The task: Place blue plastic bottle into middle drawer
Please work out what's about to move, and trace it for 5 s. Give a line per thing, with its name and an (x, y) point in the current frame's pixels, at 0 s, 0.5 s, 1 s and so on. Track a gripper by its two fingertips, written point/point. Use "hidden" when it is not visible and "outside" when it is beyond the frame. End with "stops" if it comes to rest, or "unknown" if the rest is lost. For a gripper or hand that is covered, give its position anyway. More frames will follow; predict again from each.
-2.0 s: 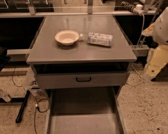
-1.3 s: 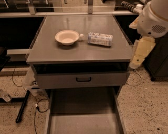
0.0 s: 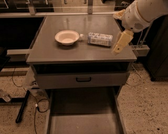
robot gripper: (114, 53)/(113, 16) (113, 53)/(113, 17) (111, 52)/(114, 20) (110, 52)/(114, 25) (108, 52)/(113, 29) (106, 51)/(110, 30) (103, 50)/(107, 32) (102, 47)/(105, 36) (103, 46)/(105, 36) (103, 46)/(105, 36) (104, 47)/(105, 36)

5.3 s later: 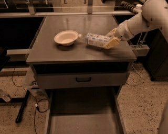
plastic bottle with blue label: (96, 40) (103, 46) (115, 55) (120, 71) (121, 76) (113, 87) (105, 98) (104, 99) (104, 99) (100, 101) (95, 103)
robot gripper: (104, 47)/(106, 36) (113, 54)/(114, 40) (125, 65)/(126, 49) (130, 82)/(130, 65) (132, 87)/(131, 70) (121, 98)/(122, 82) (112, 109)/(114, 94) (110, 110)/(112, 97) (109, 110)/(112, 98) (104, 111)/(107, 100) (99, 113)/(103, 102)

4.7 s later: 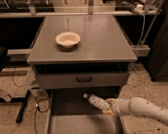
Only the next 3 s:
plastic bottle with blue label: (98, 102) (95, 104) (93, 106) (92, 109) (92, 111) stops
robot gripper: (102, 112)/(106, 100) (98, 113)/(102, 103) (97, 115)/(101, 105) (96, 118)/(100, 107) (97, 119)/(99, 109) stops

